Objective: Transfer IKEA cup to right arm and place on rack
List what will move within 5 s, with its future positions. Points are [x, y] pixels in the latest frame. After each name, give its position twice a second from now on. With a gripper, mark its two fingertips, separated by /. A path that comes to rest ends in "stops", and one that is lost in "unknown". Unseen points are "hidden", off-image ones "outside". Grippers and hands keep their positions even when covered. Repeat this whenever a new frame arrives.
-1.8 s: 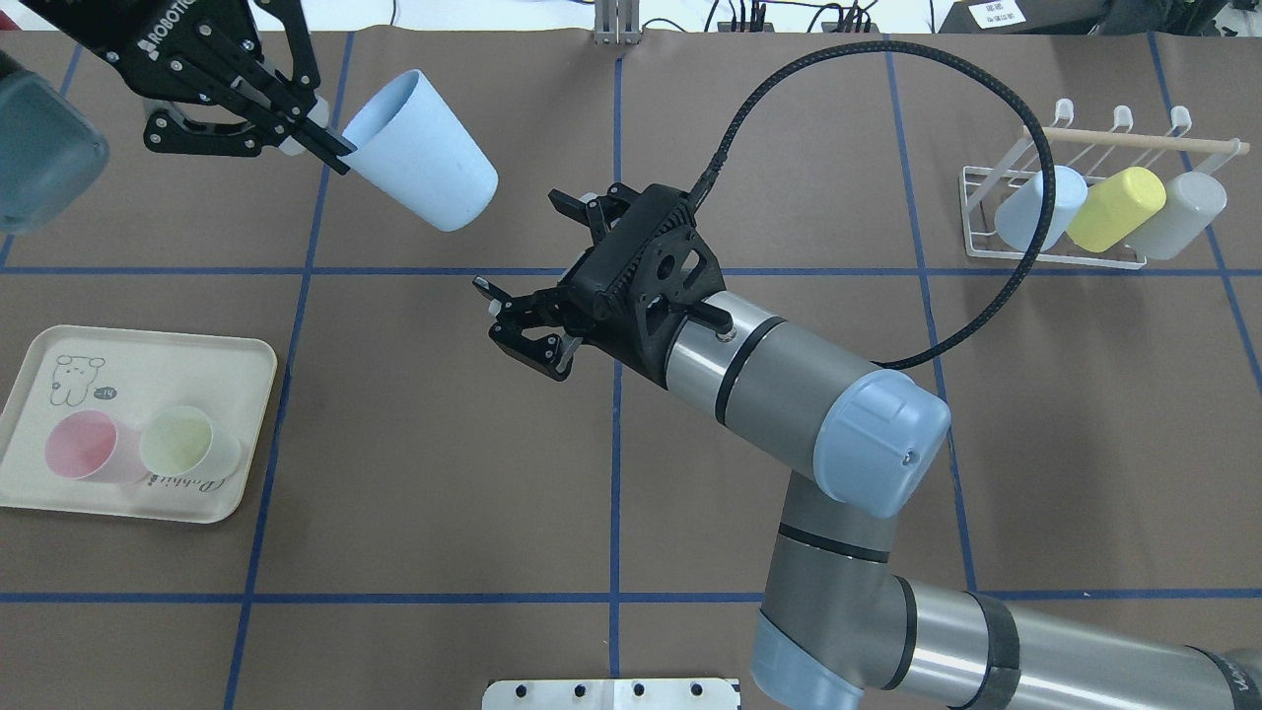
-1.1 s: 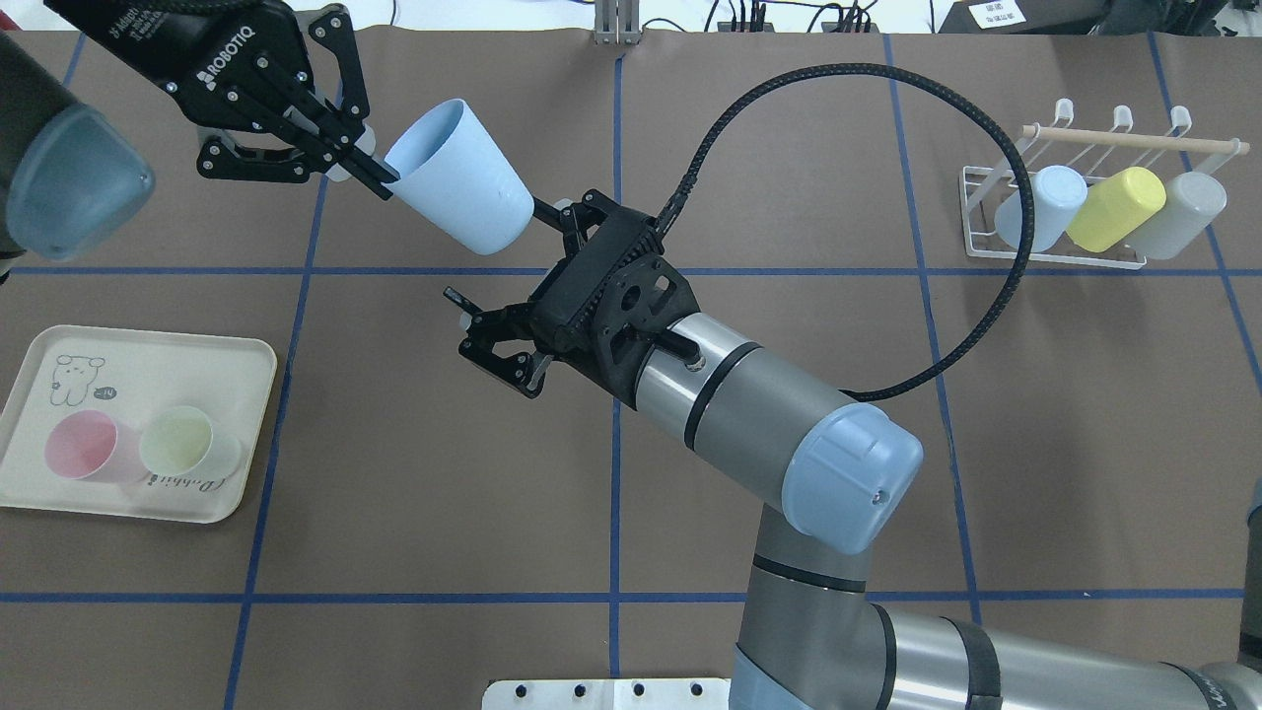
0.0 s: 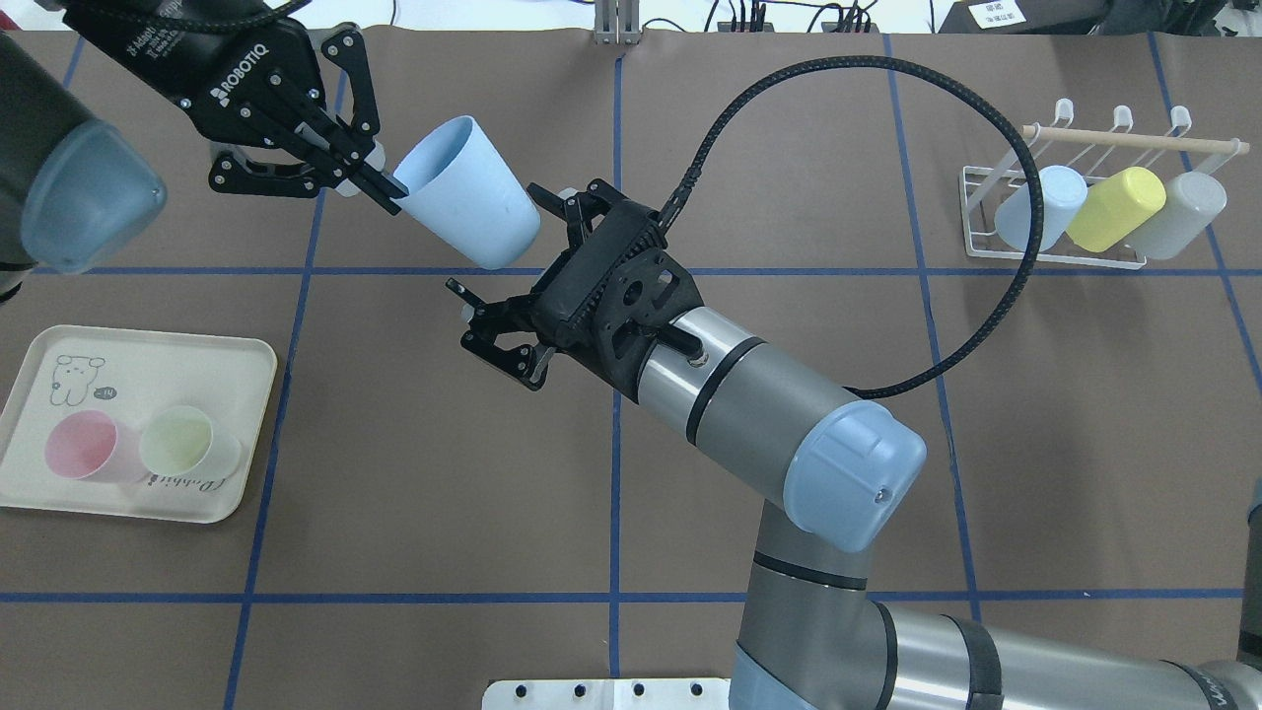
light blue cup: [469, 195] [475, 202] [480, 197] [486, 195] [492, 195] [499, 195] [542, 167] [644, 124] [773, 71] [895, 30] [1010, 13]
robot's left gripper: [403, 204]/[405, 202] [410, 213]/[412, 211] [414, 217]/[415, 216] [411, 231]/[434, 208] [368, 236]/[452, 155] [324, 200]/[408, 113] [262, 198]/[336, 139] [180, 213]/[251, 188] [76, 201]/[146, 199] [53, 216]/[123, 216] [50, 222]/[120, 221]
robot's right gripper: [455, 283]/[528, 197] [451, 275]/[523, 191] [460, 252]/[527, 180] [463, 249]/[523, 188] [465, 262]/[522, 202] [484, 246]/[542, 191] [536, 219]/[591, 170] [647, 181]/[692, 129] [790, 123]/[820, 59] [945, 43]/outside outside

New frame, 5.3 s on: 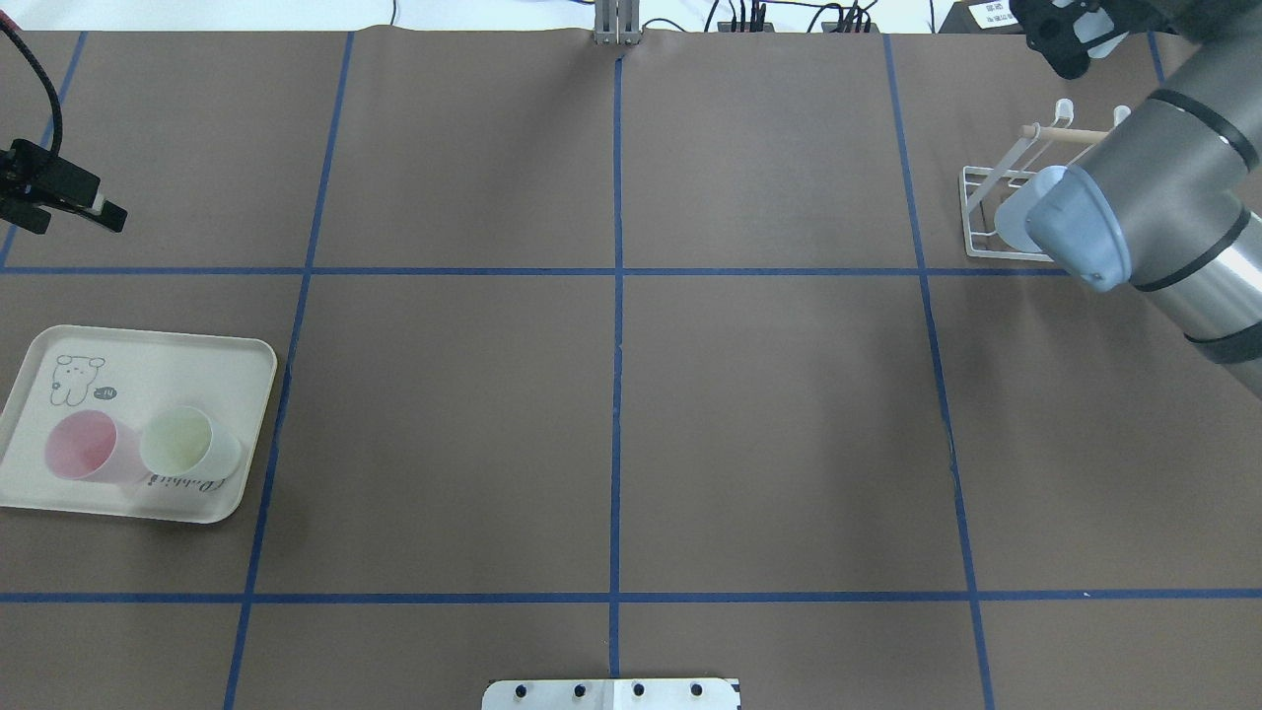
light blue cup: [1096, 20] [1146, 44] [1147, 66] [1142, 79] [1141, 79] [1140, 80] hidden hidden hidden hidden hidden
robot's right gripper: outside [1206, 17]/outside [1210, 45]/[1162, 9] [1202, 46]/[1155, 12] [1204, 45]/[1159, 9] [1210, 43]/[1167, 6] [1212, 49]/[1169, 10] [1212, 58]/[1170, 19] [1206, 66]/[1163, 28] stops

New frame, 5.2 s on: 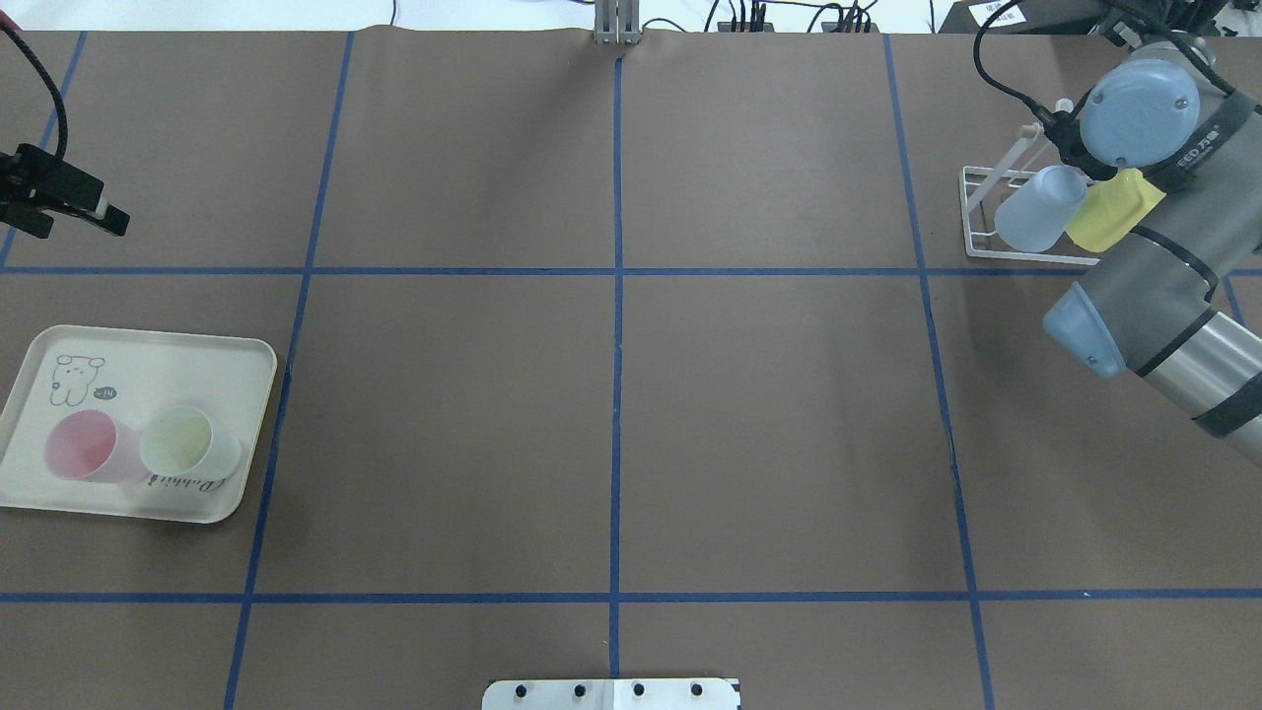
robot's left gripper: [52, 228]/[122, 227] [53, 229]/[123, 228] [53, 229]/[123, 227] [54, 228]/[123, 227] [54, 229]/[124, 227] [48, 224]/[118, 225] outside/[51, 244] outside/[20, 265] outside/[19, 338] outside/[32, 403] outside/[61, 422]
robot's right gripper: [1198, 73]/[1155, 36] [1194, 78]/[1150, 41] [1191, 78]/[1147, 42] [1191, 80]/[1143, 40] [1188, 80]/[1127, 27] [1141, 92]/[1101, 23] [1052, 134]/[1064, 48] [956, 154]/[1016, 84] [890, 210]/[956, 157] [868, 254]/[932, 204] [866, 258]/[929, 208]

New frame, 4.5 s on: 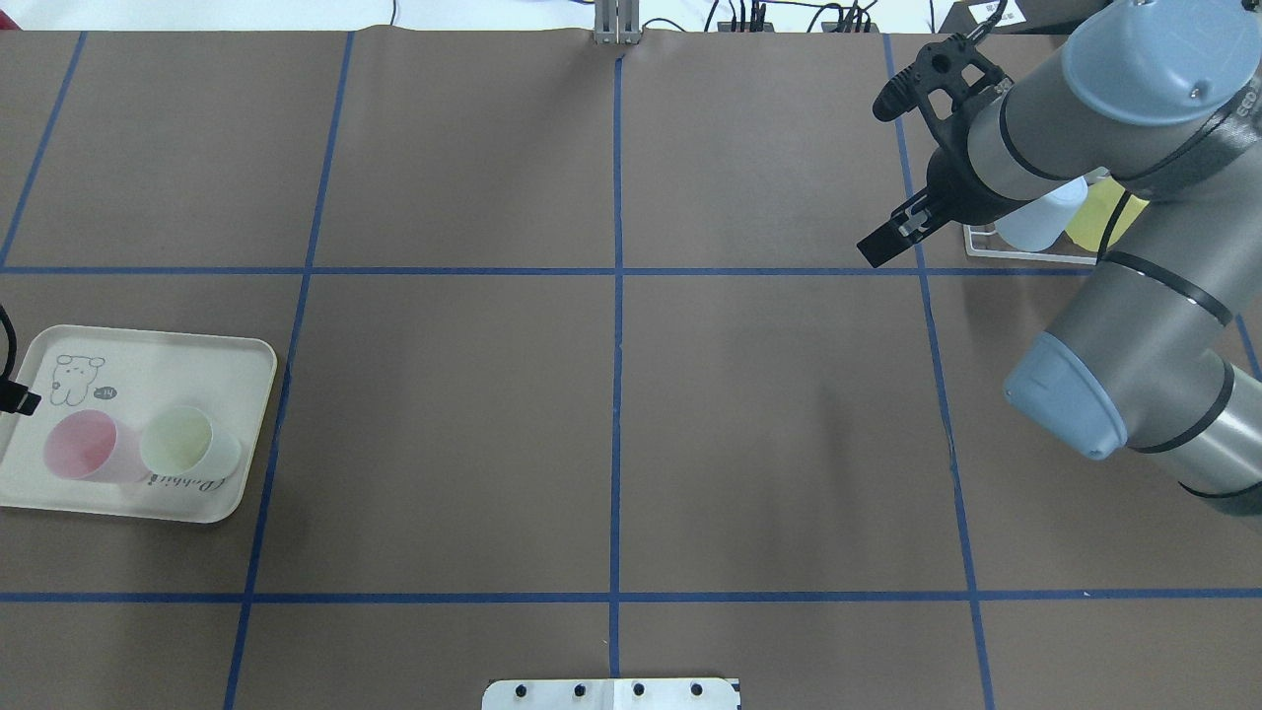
pink cup: [95, 448] [95, 448] [95, 448] [85, 416] [71, 375] [58, 333] [126, 261] [234, 173] [303, 169] [370, 166] [408, 170]
robot's left gripper: outside/[32, 403] outside/[61, 421] [16, 427]/[74, 439] [51, 439]/[66, 442] [52, 433]/[54, 433] outside [81, 255]/[83, 255] [185, 191]/[186, 190] [271, 174]/[272, 172] [321, 184]/[322, 182] [353, 180]/[355, 179]
robot's right gripper: [868, 254]/[932, 204] [866, 258]/[929, 208] [865, 263]/[928, 213] [863, 268]/[926, 218] [859, 268]/[921, 218] [841, 267]/[903, 215] [766, 244]/[826, 188] [651, 237]/[708, 175] [561, 251]/[620, 182] [517, 253]/[580, 182] [482, 278]/[545, 202]

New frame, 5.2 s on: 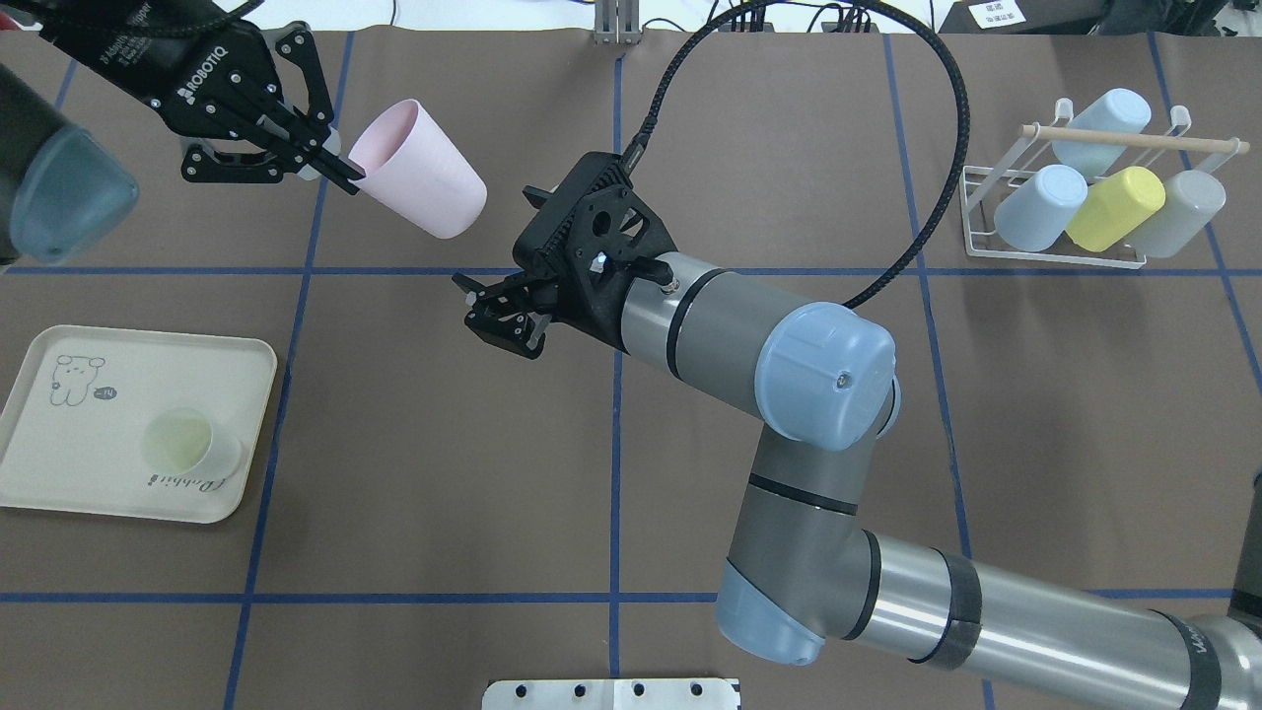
pink cup: [418, 172] [434, 186] [451, 201] [459, 212] [458, 214] [467, 207] [515, 171] [621, 109] [760, 61] [902, 29] [1007, 35]
robot's left gripper: [362, 186]/[364, 184] [388, 215]/[390, 213] [399, 219]/[401, 218] [401, 219]/[403, 218] [398, 233]/[427, 204] [346, 225]/[425, 143] [293, 193]/[365, 115] [208, 207]/[271, 160] [147, 224]/[206, 209] [122, 238]/[180, 229] [114, 249]/[171, 240]
robot's right gripper: [462, 280]/[525, 201] [447, 268]/[512, 187] [446, 277]/[509, 193] [446, 283]/[501, 205] [450, 275]/[493, 213] [461, 272]/[504, 212] [512, 235]/[555, 178] [631, 167]/[667, 109] [780, 111]/[798, 44] [937, 63]/outside [1078, 8]/outside

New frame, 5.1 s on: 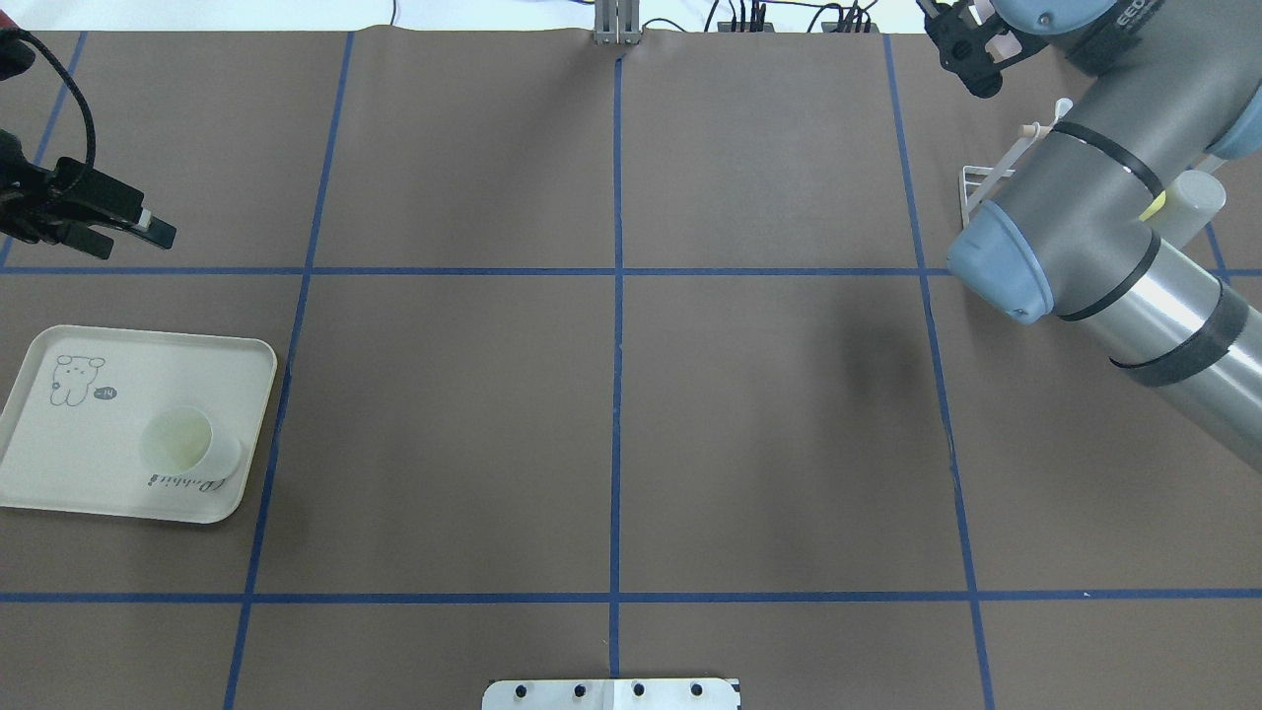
pink cup: [1018, 37] hidden [1110, 26] [1108, 40] [1108, 55] hidden hidden hidden [1045, 136] stops
robot's left gripper: [113, 249]/[171, 240] [109, 254]/[166, 245] [109, 255]/[167, 246] [108, 256]/[166, 247] [108, 257]/[166, 248] [109, 257]/[166, 249] [109, 259]/[167, 250] [106, 261]/[163, 252] [81, 263]/[144, 259] [50, 304]/[120, 318] [64, 368]/[135, 388]
robot's right gripper: [1087, 7]/outside [1146, 1]/outside [1140, 34]/outside [1137, 51]/[1090, 16] [1138, 63]/[1091, 30] [1139, 72]/[1090, 40] [1141, 86]/[1075, 44] [1125, 78]/[1060, 31] [1078, 92]/[1042, 20] [999, 128]/[1012, 40] [920, 152]/[977, 79]

